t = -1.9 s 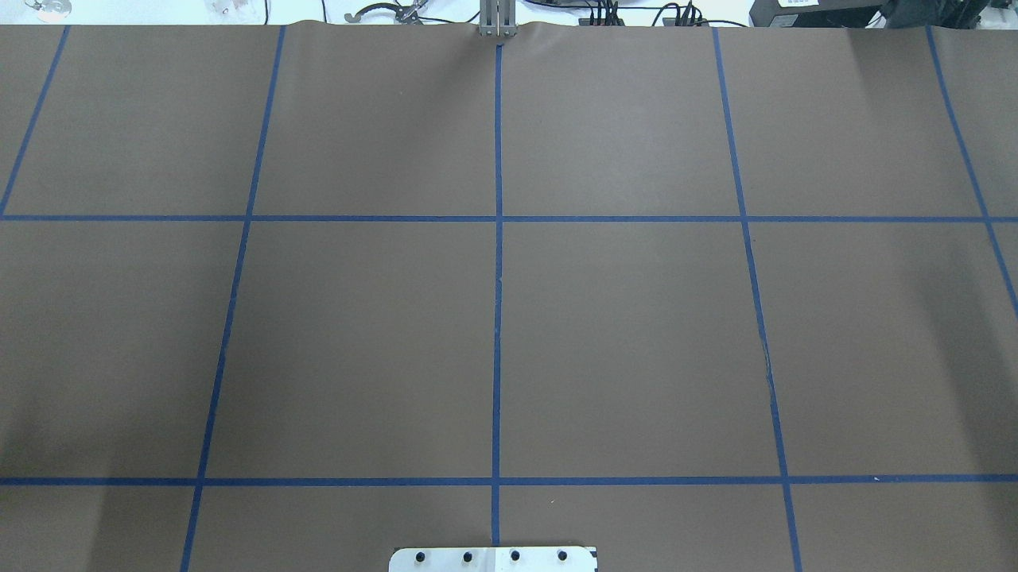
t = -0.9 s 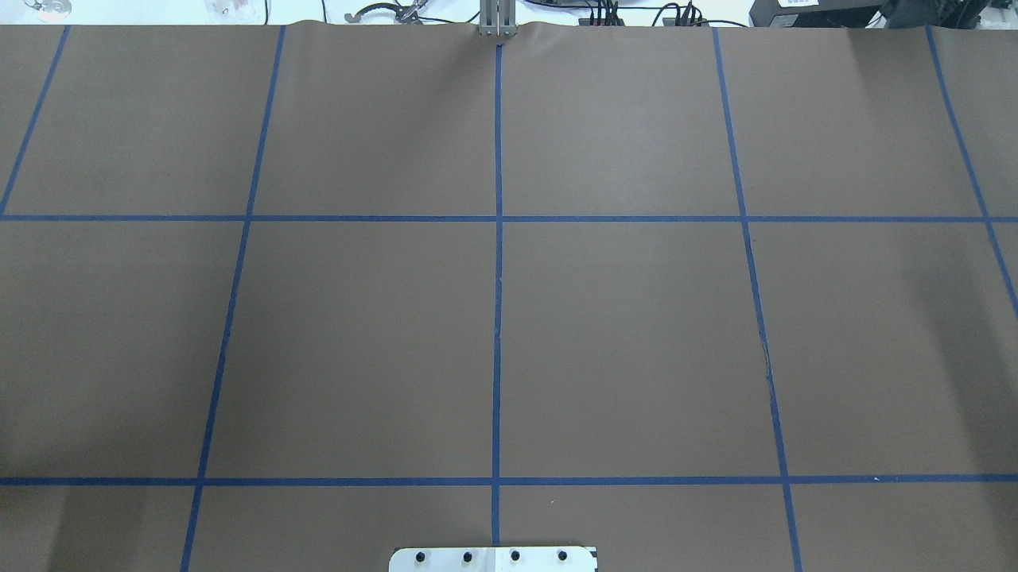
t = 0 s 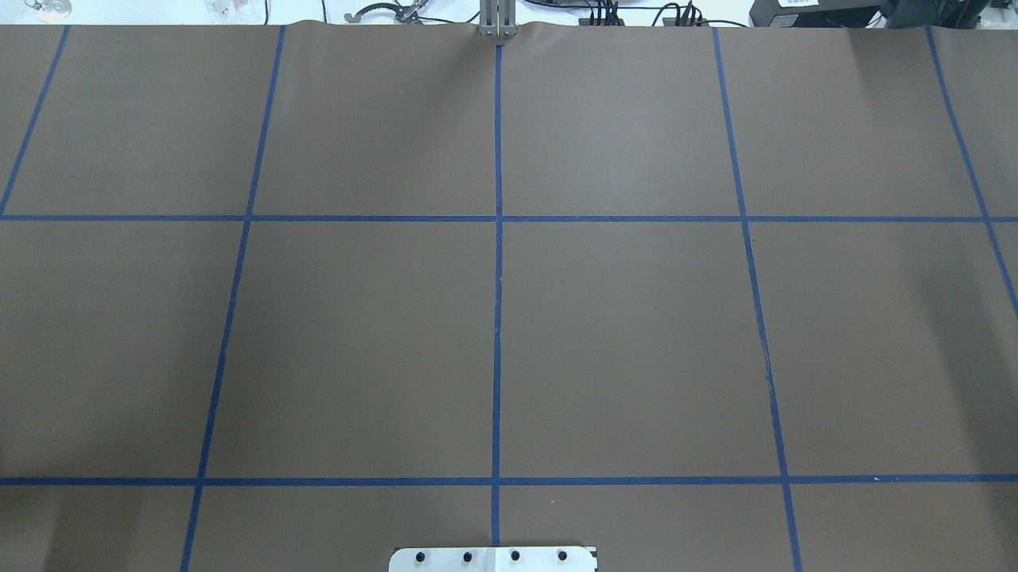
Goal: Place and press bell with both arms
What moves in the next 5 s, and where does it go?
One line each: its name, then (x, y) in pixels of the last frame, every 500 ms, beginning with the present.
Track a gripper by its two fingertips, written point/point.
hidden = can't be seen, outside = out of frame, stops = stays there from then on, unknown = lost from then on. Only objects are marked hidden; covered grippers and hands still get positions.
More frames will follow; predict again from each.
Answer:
light blue call bell: hidden hidden hidden hidden hidden hidden hidden (334, 196) (425, 189) (453, 209) (480, 229)
robot's left gripper: outside outside outside outside outside (21, 389)/(68, 352) (160, 256)/(215, 238) (314, 189)/(363, 184) (405, 180)/(448, 182) (457, 189)/(496, 192) (477, 204)/(516, 208)

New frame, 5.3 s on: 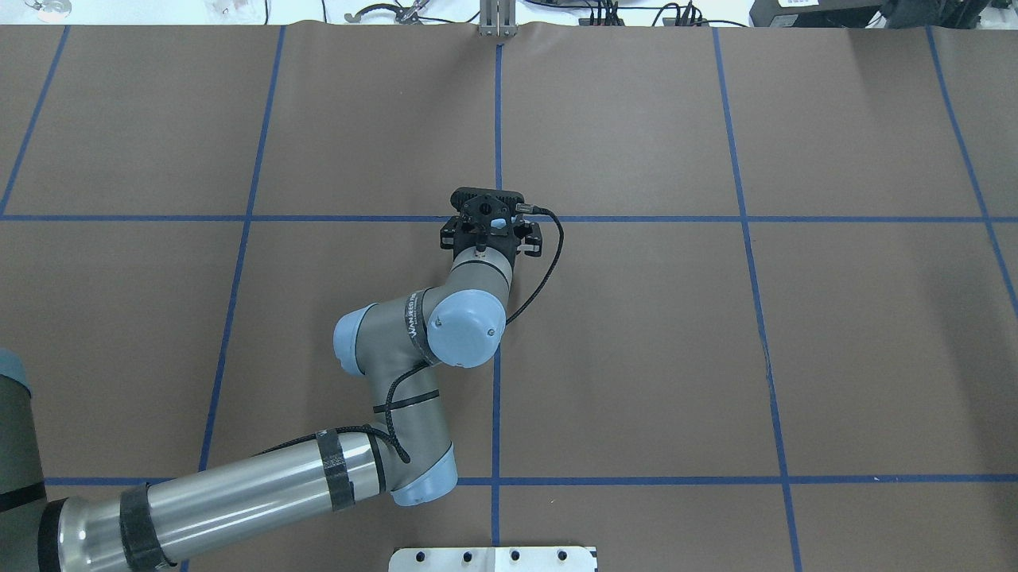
robot's left gripper: (480, 212)/(519, 216) (483, 215)/(521, 219) (480, 214)/(535, 219) (467, 169)/(524, 172) (388, 118)/(447, 121) (269, 122)/(327, 129) (130, 144)/(191, 157) outside/(45, 183) outside stops
robot's right gripper: outside outside outside outside outside (894, 156)/(952, 158) (698, 160)/(762, 162) (576, 179)/(636, 186) (532, 204)/(540, 205) (510, 222)/(510, 222) (502, 227)/(502, 227)

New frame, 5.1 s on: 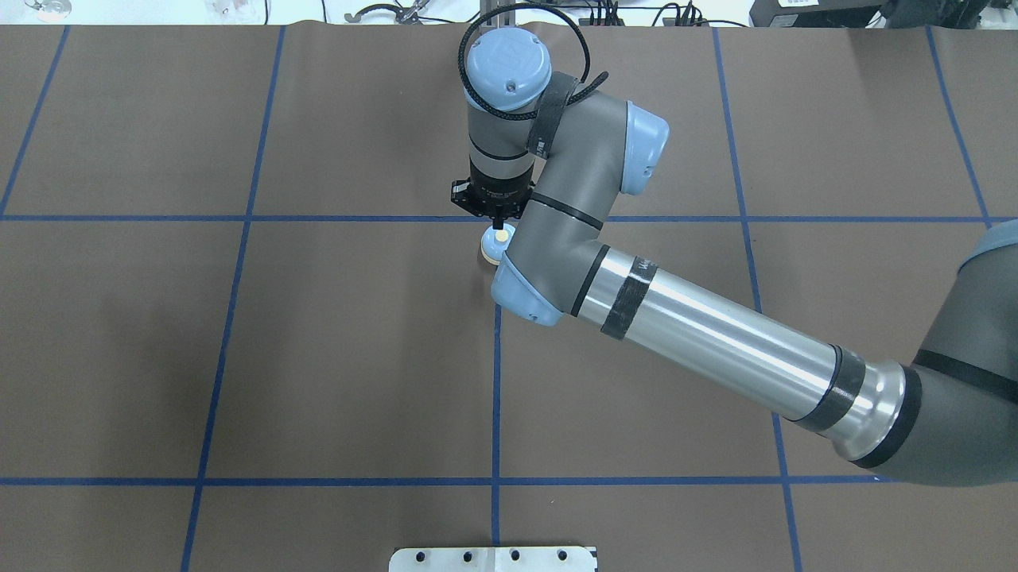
robot's right gripper: (499, 225)/(499, 225) (500, 224)/(500, 224) (500, 231)/(500, 231) (500, 234)/(500, 234) (488, 215)/(488, 215) (525, 188)/(561, 188) (701, 187)/(769, 175) (933, 193)/(998, 175) outside outside outside

